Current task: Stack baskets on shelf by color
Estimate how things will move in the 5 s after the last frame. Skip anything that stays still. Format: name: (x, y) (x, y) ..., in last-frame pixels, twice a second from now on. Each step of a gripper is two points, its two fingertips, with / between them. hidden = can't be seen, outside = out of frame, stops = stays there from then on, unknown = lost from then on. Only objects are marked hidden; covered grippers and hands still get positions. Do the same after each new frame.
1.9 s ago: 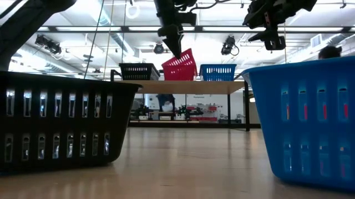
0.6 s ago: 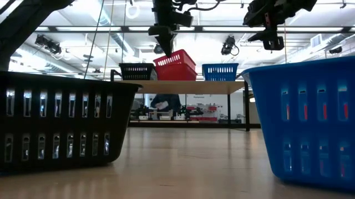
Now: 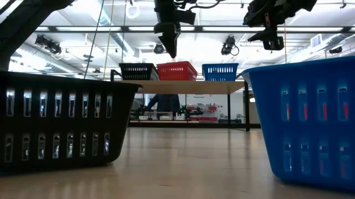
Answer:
robot's left gripper: (174, 56)/(173, 58) (177, 61)/(175, 61) (175, 70)/(174, 69) (176, 69)/(177, 68) (179, 68)/(180, 68) (180, 68)/(180, 68) (179, 68)/(179, 67) (179, 56)/(180, 55) (197, 18)/(202, 11) outside outside
robot's right gripper: (244, 25)/(248, 40) (245, 22)/(248, 38) (245, 22)/(249, 38) (245, 22)/(249, 38) (245, 22)/(249, 38) (245, 22)/(249, 38) (245, 22)/(248, 38) (240, 10)/(241, 28) (263, 3)/(263, 23) outside/(333, 19) outside

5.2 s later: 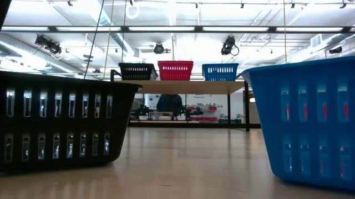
blue plastic basket: hidden hidden hidden hidden hidden hidden hidden hidden (259, 13) (216, 31) (212, 43)
robot's right gripper: outside outside outside outside outside outside outside outside (257, 28)/(257, 28) (223, 34)/(223, 34) (218, 41)/(218, 41)

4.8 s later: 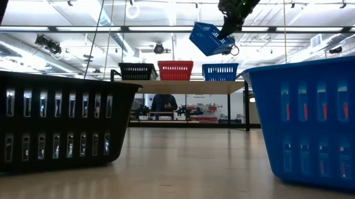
blue plastic basket: (211, 39) (214, 48) (220, 49) (223, 51) (220, 64) (219, 70) stops
robot's right gripper: (219, 39)/(219, 39) (220, 48)/(220, 49) (225, 50)/(225, 50) (228, 51)/(228, 51) (227, 52)/(227, 53) (226, 49)/(226, 53) (224, 48)/(226, 52) (226, 45)/(229, 50) (231, 45)/(235, 50) (221, 41)/(227, 46) (219, 41)/(225, 46)

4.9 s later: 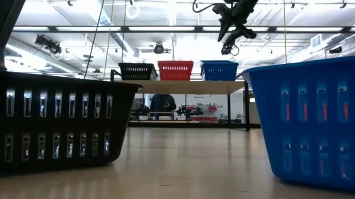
blue plastic basket: (219, 70) (219, 70) (219, 70) (219, 70) (219, 70) (220, 65) (222, 56) (222, 60) (220, 70) stops
robot's right gripper: (219, 42)/(225, 46) (221, 45)/(227, 48) (227, 55)/(234, 57) (226, 66)/(232, 68) (227, 66)/(229, 67) (225, 62)/(226, 62) (228, 59)/(229, 59) (228, 64)/(229, 65) (226, 66)/(232, 69) (241, 68)/(247, 71) (242, 66)/(248, 68)

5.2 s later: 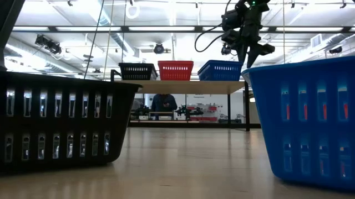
robot's left gripper: outside outside outside outside outside outside outside outside (8, 13)/outside (69, 71)/(64, 29) (70, 130)/(58, 119)
robot's right gripper: (242, 66)/(248, 68) (237, 65)/(244, 67) (238, 63)/(245, 66) (252, 32)/(257, 38) (286, 13)/(280, 24) outside outside outside outside outside outside

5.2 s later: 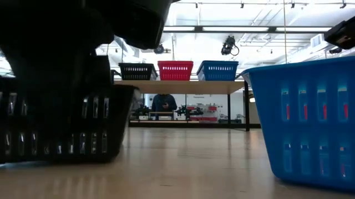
black plastic basket: (58, 121) (91, 69) (123, 18) (132, 35) (140, 50) (141, 55) (138, 61) stops
robot's left gripper: (67, 139)/(62, 137) (82, 31)/(82, 30) (125, 12)/(124, 12) (132, 32)/(132, 32) (142, 47)/(142, 47) (143, 52)/(143, 52) (138, 63)/(137, 62) (138, 62)/(137, 61) (144, 52)/(143, 51) (141, 50)/(140, 47) (144, 63)/(143, 60)
robot's right gripper: outside outside outside outside/(340, 66) outside/(350, 66) outside outside/(351, 67) outside/(350, 67) outside/(351, 70) outside outside

